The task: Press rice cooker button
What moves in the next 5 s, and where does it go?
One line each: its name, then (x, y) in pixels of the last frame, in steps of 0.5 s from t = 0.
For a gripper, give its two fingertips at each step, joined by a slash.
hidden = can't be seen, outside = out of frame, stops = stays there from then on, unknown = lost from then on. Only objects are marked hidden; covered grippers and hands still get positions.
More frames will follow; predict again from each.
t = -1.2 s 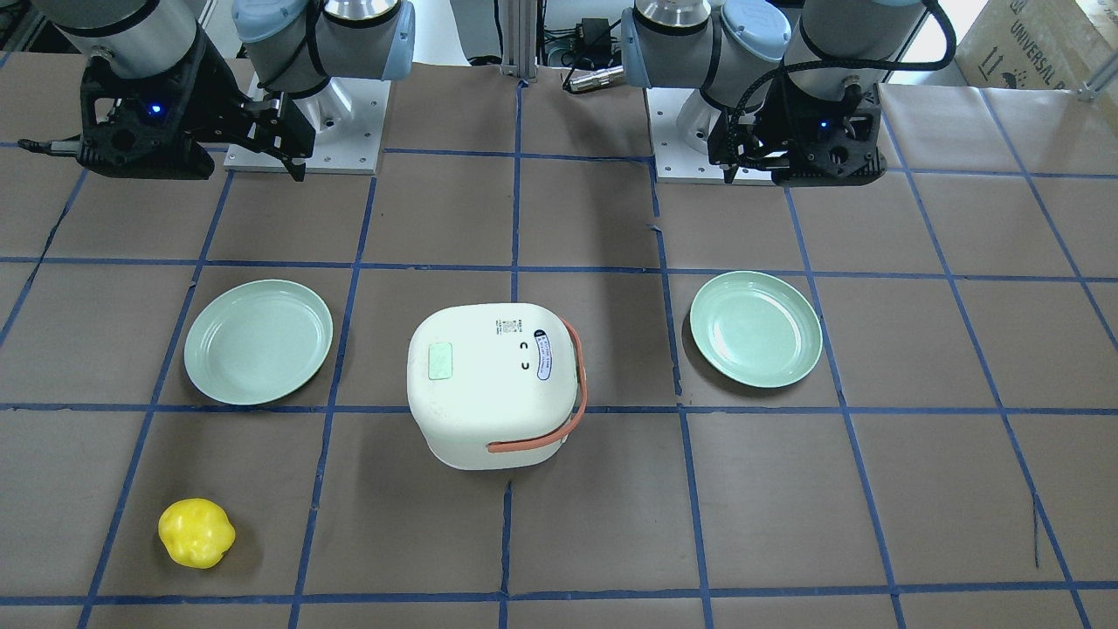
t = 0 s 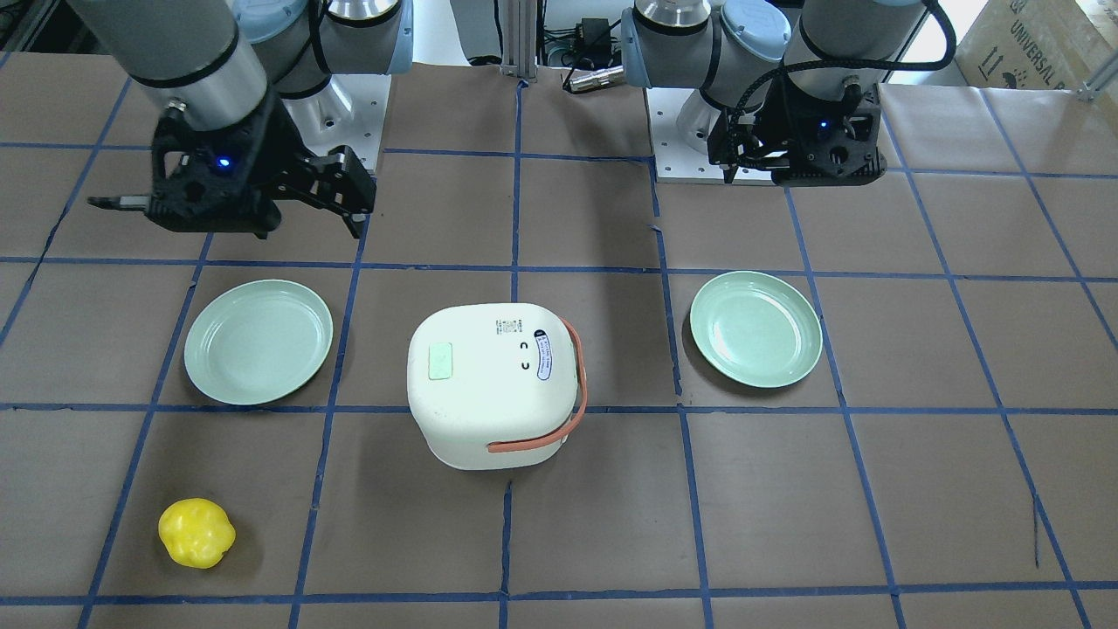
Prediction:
white rice cooker lid: (491, 370) (491, 370) (491, 370) (491, 370) (491, 370) (491, 370) (491, 370) (491, 370) (491, 370) (492, 365) (514, 349)
robot's right gripper: (355, 231)/(268, 231) (436, 295)/(362, 294) (433, 324)/(414, 324) (432, 357)/(424, 357) (432, 367)/(424, 367) (435, 371)/(427, 371) (436, 370)/(428, 370) (437, 371)/(429, 371) (439, 370)/(431, 370) (444, 367)/(435, 367) (436, 332)/(397, 332)

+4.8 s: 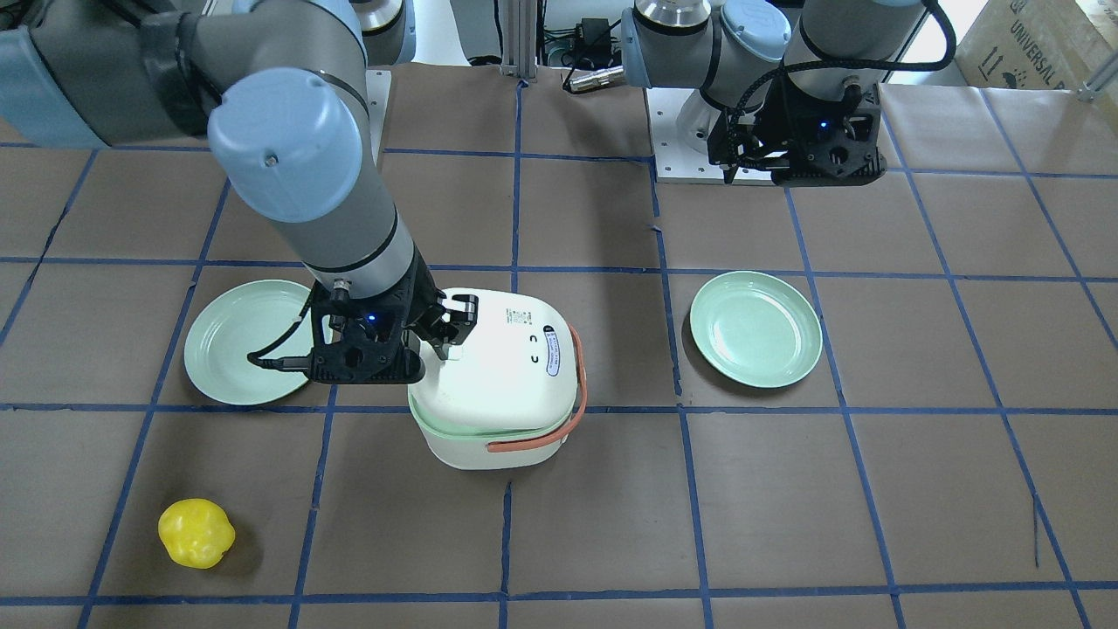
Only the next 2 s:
white rice cooker lid: (493, 360) (547, 333) (568, 323) stops
robot's right gripper: (441, 353)/(421, 353) (426, 296)/(336, 296) (357, 235)/(255, 236) (339, 211)/(242, 213) (314, 200)/(221, 199)

